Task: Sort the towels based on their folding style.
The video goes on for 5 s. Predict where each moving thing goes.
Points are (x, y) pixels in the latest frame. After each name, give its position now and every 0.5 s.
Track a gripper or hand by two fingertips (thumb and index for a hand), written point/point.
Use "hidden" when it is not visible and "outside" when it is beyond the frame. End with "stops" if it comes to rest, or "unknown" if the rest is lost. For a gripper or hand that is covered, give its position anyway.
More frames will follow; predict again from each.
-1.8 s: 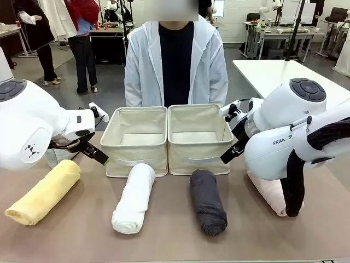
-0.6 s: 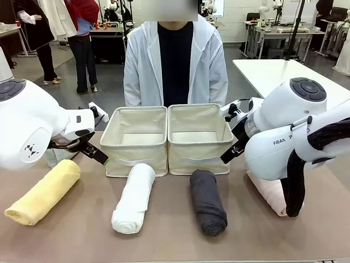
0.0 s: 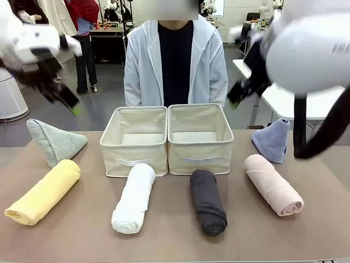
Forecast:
dark gray rolled towel: (208, 202) (208, 202) (208, 202) (208, 202) (208, 202) (208, 202) (208, 202) (208, 202) (208, 202) (207, 151) (197, 118)
hand on the right: outside outside outside outside outside outside (182, 81)/(181, 85) (188, 145)/(204, 157) (194, 198)/(227, 214) (196, 139)/(222, 163) (196, 104)/(198, 128)
robot's left gripper: (79, 117)/(59, 105) (70, 76)/(47, 64) (63, 79)/(43, 67) outside outside outside outside outside outside outside (17, 115)/outside
robot's right gripper: (255, 98)/(231, 110) (270, 58)/(240, 70) (273, 56)/(245, 66) (329, 34)/(312, 31) (340, 51)/(335, 51) outside stops

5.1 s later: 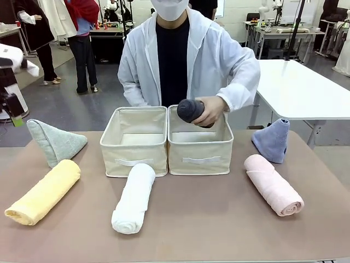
dark gray rolled towel: (195, 113) (194, 126) (194, 129) stops
mint green triangular folded towel: (56, 142) (56, 142) (56, 142) (56, 142) (56, 143) (56, 143) (56, 143) (45, 133) (27, 117) (17, 103) (37, 95)
hand on the left: outside (176, 104)/(173, 107) (176, 105)/(173, 107) (174, 105)/(171, 108) (166, 106)/(164, 109) outside outside outside outside outside outside
hand on the right: (195, 100)/(192, 123) (190, 114)/(183, 135) (184, 119)/(178, 138) (178, 109)/(179, 126) (181, 71)/(177, 78) outside outside outside outside outside outside
robot's left gripper: (18, 124)/outside (39, 128)/(22, 121) (42, 129)/(24, 123) (43, 133)/(26, 126) (50, 139)/(33, 133) (45, 138)/(41, 137) (44, 139)/(40, 137) (40, 136)/(38, 135) (2, 99)/outside outside outside

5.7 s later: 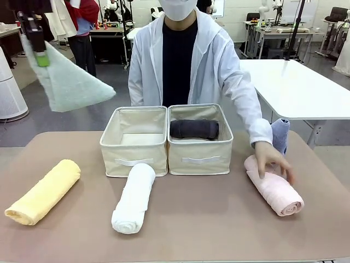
pink rolled towel: (274, 185) (276, 182) (238, 144) (188, 102) (193, 126) (195, 134) stops
mint green triangular folded towel: (65, 83) (100, 92) (108, 94) (83, 95) (21, 103) (46, 98) (100, 90) (120, 103) (129, 120) (127, 134) (124, 141)
hand on the right: (262, 178)/(293, 183) (262, 178)/(292, 176) (232, 139)/(246, 140) (192, 92)/(184, 104) (191, 115)/(184, 131) (189, 125)/(182, 141) (185, 129)/(181, 144) (184, 117)/(180, 129) (179, 87)/(177, 91) outside outside
robot's left gripper: (44, 65)/(42, 63) (88, 77)/(89, 74) (94, 80)/(94, 77) (59, 70)/(60, 67) outside (17, 76)/(17, 72) (81, 75)/(81, 71) (103, 88)/(103, 85) (110, 104)/(111, 101) (111, 125)/(113, 123) (111, 136)/(120, 127)

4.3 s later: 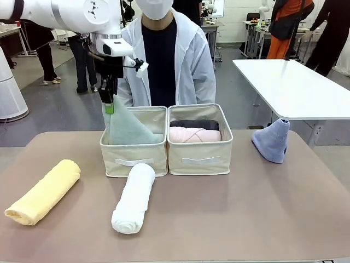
yellow rolled towel: (44, 193) (44, 193) (44, 193) (44, 193) (44, 193) (44, 193) (44, 193) (45, 193) (45, 193) (66, 143) (92, 79)
mint green triangular folded towel: (128, 129) (125, 142) stops
hand on the left: outside outside outside outside outside outside (140, 117)/(130, 120) (104, 150)/(85, 152) (68, 184)/(39, 183) (79, 135)/(51, 145) (101, 65)/(78, 89)
robot's left gripper: (111, 115)/(112, 112) (111, 136)/(117, 131) (113, 134)/(120, 128) (111, 133)/(121, 124) (87, 90)/(95, 81) (23, 86)/(35, 77) outside outside stops
robot's right gripper: outside outside outside outside outside outside outside outside outside outside (339, 61)/(322, 62)

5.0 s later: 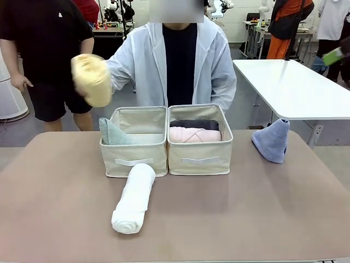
yellow rolled towel: (92, 79) (137, 103) (181, 126) (199, 140) (197, 144) stops
hand on the left: (101, 65)/(78, 89) (144, 95)/(129, 112) (186, 125)/(179, 135) (211, 141)/(201, 146) (208, 141)/(200, 149) (202, 128)/(195, 136) (195, 105)/(189, 111) (170, 99)/(167, 105) (145, 94)/(144, 98) (136, 92)/(137, 98) (142, 87)/(140, 95)
hand on the right: outside outside (185, 112)/(192, 121) (190, 116)/(194, 126) (191, 119)/(194, 128) (189, 110)/(190, 121) (185, 94)/(183, 107) outside outside outside outside
robot's right gripper: (339, 61)/(322, 62) (325, 77)/(299, 78) (323, 78)/(297, 78) (323, 78)/(297, 78) (315, 92)/(288, 92) (304, 107)/(278, 107) (297, 117)/(272, 117) (294, 124)/(269, 124) (291, 132)/(268, 131) (287, 134)/(272, 133) (282, 135)/(277, 135)

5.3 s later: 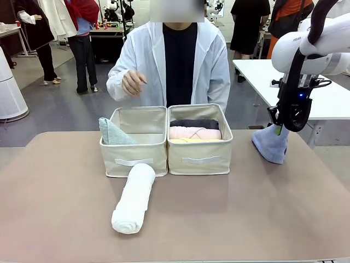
white rolled towel: (133, 199) (133, 199) (133, 199) (136, 172) (169, 122) (194, 106) (201, 118) (204, 131) (202, 145) (201, 150) (201, 150)
blue triangular folded towel: (272, 142) (291, 124) (314, 98) (305, 101) (279, 101) (286, 107) (320, 119) (341, 126) (339, 125) (331, 121) (325, 116)
hand on the left: (147, 83)/(141, 91) (144, 157)/(122, 170) (149, 192)/(113, 210) (151, 163)/(115, 178) (173, 112)/(158, 125) (191, 98)/(192, 110) (202, 109)/(204, 120) (208, 124)/(207, 133) (208, 142)/(199, 149) stops
hand on the right: outside outside outside outside (228, 126)/(236, 129) (219, 123)/(225, 128) (204, 117)/(208, 126) (194, 117)/(197, 127) (193, 124)/(198, 134) (197, 124)/(203, 138) (197, 122)/(203, 137)
robot's right gripper: (282, 135)/(278, 135) (305, 113)/(299, 113) (337, 79)/(329, 79) (330, 86)/(323, 86) (281, 82)/(276, 83) outside outside outside outside outside outside/(349, 94)

